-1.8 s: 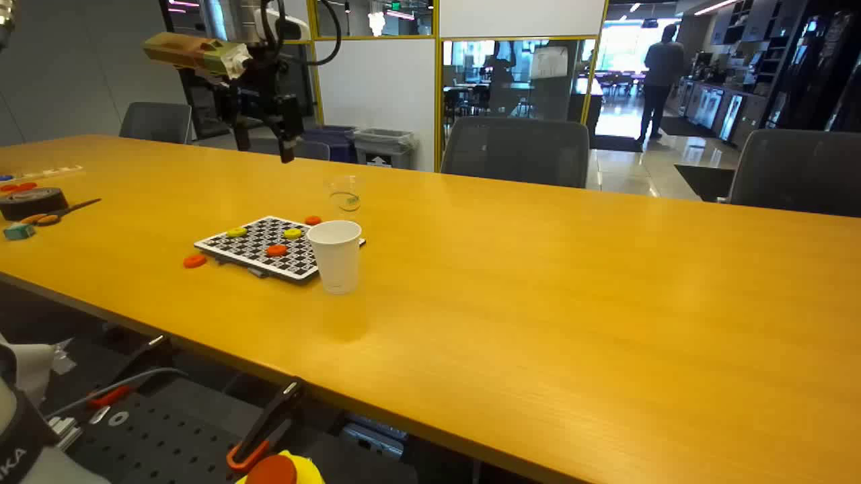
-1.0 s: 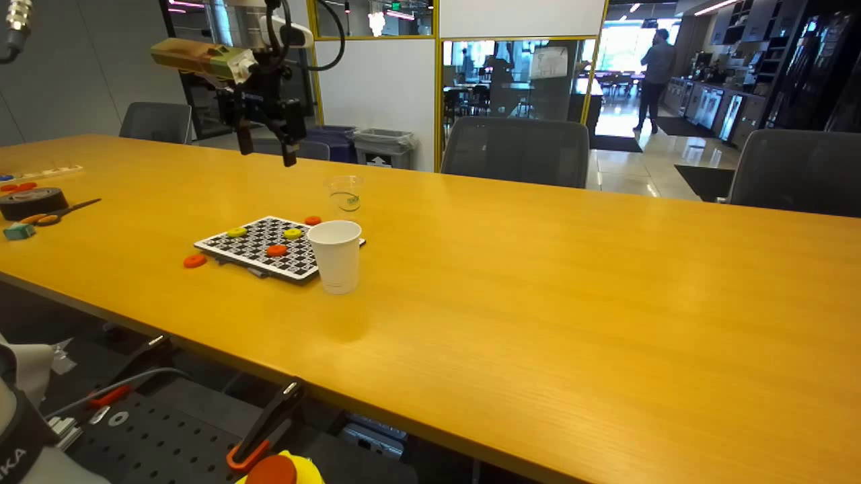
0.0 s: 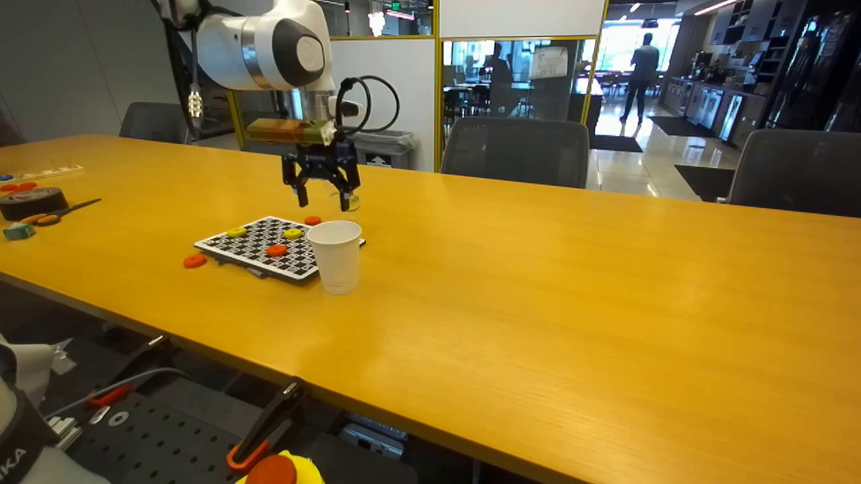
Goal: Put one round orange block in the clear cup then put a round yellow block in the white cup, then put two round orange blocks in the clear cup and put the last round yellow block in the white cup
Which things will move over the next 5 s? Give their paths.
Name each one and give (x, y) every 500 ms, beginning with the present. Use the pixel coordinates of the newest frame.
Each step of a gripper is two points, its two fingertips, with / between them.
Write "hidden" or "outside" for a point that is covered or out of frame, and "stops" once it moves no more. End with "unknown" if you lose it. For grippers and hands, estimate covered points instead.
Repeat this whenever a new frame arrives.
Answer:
round orange block: hidden hidden hidden hidden hidden hidden (340, 175) (336, 167) (340, 172) (344, 189) (347, 207)
gripper: (344, 210)/(306, 206) (353, 236)/(316, 231) (355, 246)/(318, 240) (356, 248)/(323, 242) (350, 248)/(334, 245) (352, 238)/(336, 235) (354, 192)/(339, 190) (345, 164)/(329, 163) (350, 171)/(335, 170) (360, 174)/(331, 171) (349, 172)/(315, 168)

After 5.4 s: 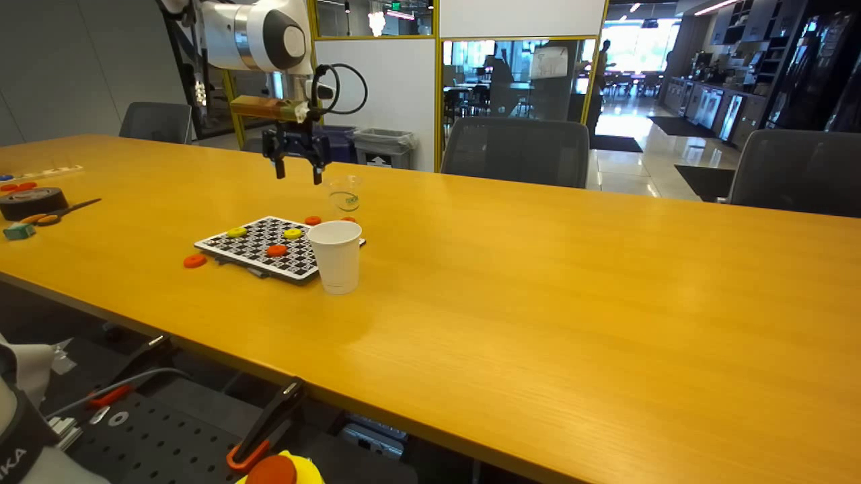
round yellow block: (292, 234) (292, 234) (292, 234) (292, 234) (292, 234) (293, 233) (297, 227) (303, 212) (310, 202) (315, 211) (318, 216)
gripper: (317, 184)/(283, 179) (301, 214)/(270, 204) (305, 231)/(279, 219) (303, 240)/(279, 227) (304, 239)/(281, 227) (304, 239)/(290, 231) (304, 236)/(294, 230) (312, 210)/(303, 204) (318, 206)/(312, 198) (324, 217)/(320, 208) (326, 224)/(323, 214)

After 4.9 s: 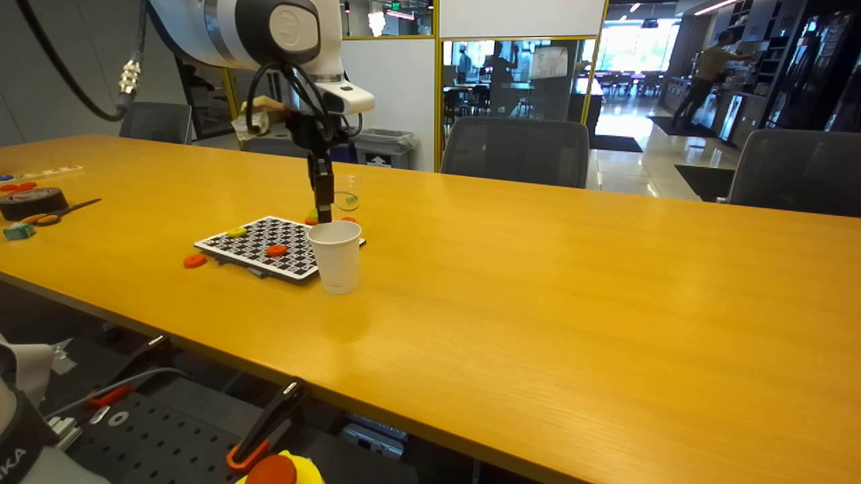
gripper: (326, 222)/(323, 212) (327, 227)/(325, 218) (327, 228)/(325, 211) (317, 213)/(312, 194) (282, 209)/(267, 193) (275, 230)/(257, 216) (283, 248)/(265, 233) (288, 256)/(272, 240) (293, 257)/(278, 241) (290, 256)/(280, 246) (275, 256)/(268, 249)

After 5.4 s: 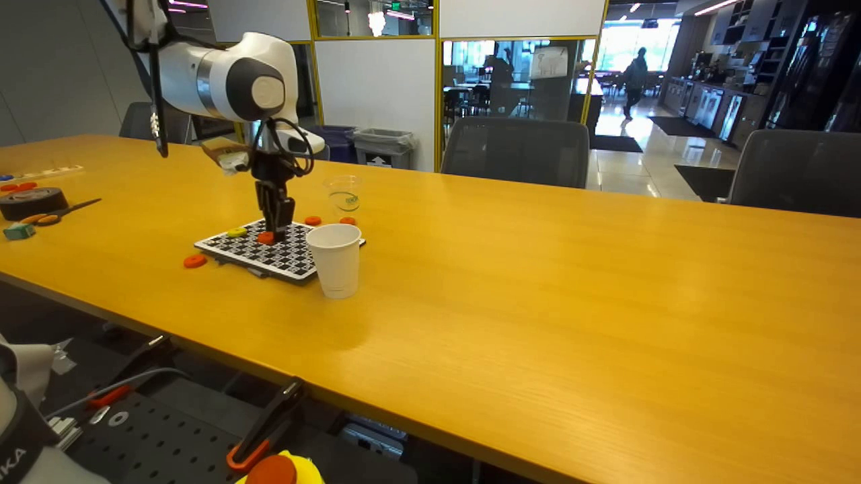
round orange block: (268, 238) (305, 194) (327, 175) (343, 174) (349, 174) (347, 180) (347, 209) (348, 214) stops
gripper: (280, 240)/(273, 233) (317, 197)/(310, 191) (339, 178)/(332, 172) (355, 178)/(348, 173) (361, 177)/(353, 172) (358, 179)/(349, 174) (360, 179)/(345, 170) (347, 167)/(327, 156) (295, 171)/(275, 161) (284, 195)/(265, 184) (314, 213)/(294, 204)

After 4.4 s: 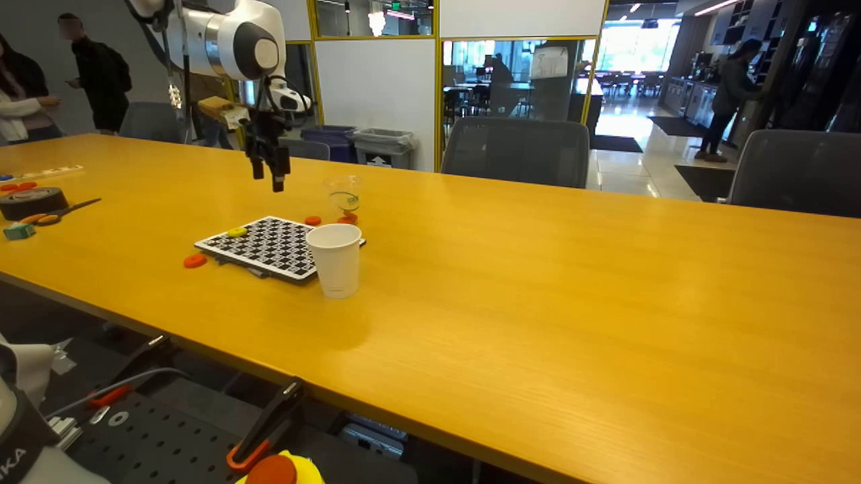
round orange block: (312, 221) (312, 221) (312, 221) (312, 221) (312, 221) (312, 221) (313, 221) (311, 219) (300, 186) (317, 171) (334, 168)
gripper: (279, 190)/(260, 179) (311, 211)/(291, 202) (317, 217)/(297, 207) (319, 219)/(299, 209) (321, 221)/(302, 211) (323, 223)/(304, 213) (321, 224)/(310, 218) (319, 221)/(310, 217) (307, 189)/(296, 185) (325, 165)/(315, 160) (345, 167)/(335, 162)

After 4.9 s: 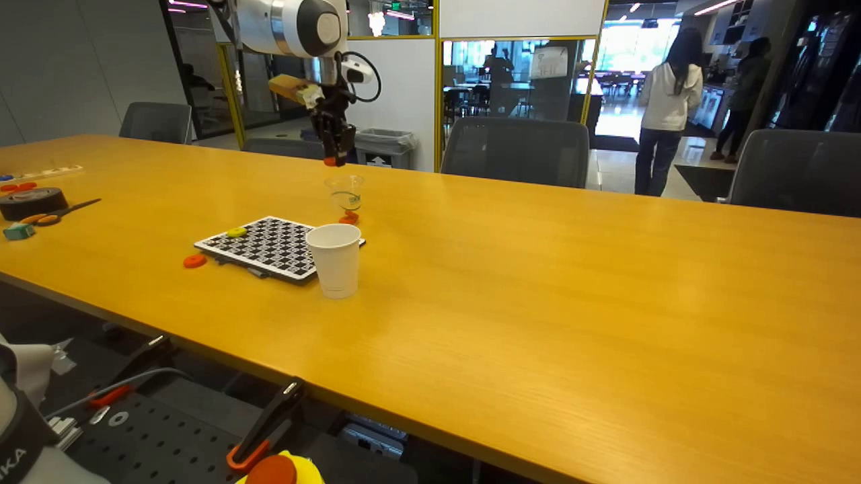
round orange block: (332, 161) (338, 186) (344, 211) stops
gripper: (342, 166)/(332, 160) (350, 174)/(341, 169) (354, 179)/(340, 171) (343, 176)/(321, 166) (295, 191)/(273, 180) (270, 216)/(246, 204) (255, 230)/(230, 218) (248, 236)/(223, 225) (255, 236)/(230, 227) stops

